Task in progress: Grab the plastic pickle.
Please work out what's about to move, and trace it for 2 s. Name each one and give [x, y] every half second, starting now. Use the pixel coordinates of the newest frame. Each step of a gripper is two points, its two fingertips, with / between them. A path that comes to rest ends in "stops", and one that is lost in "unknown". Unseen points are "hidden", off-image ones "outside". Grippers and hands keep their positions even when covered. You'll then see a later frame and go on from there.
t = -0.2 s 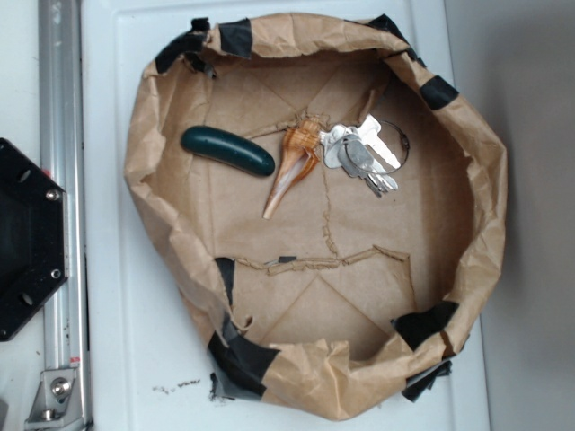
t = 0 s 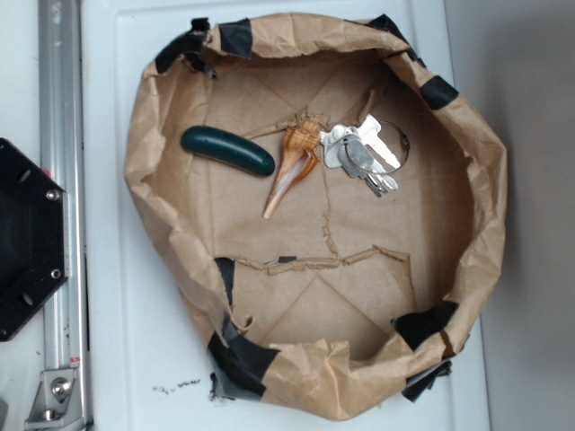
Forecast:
robot gripper: outside outside [214, 170]/[240, 100] [220, 169]/[240, 115] [221, 171]/[239, 123]

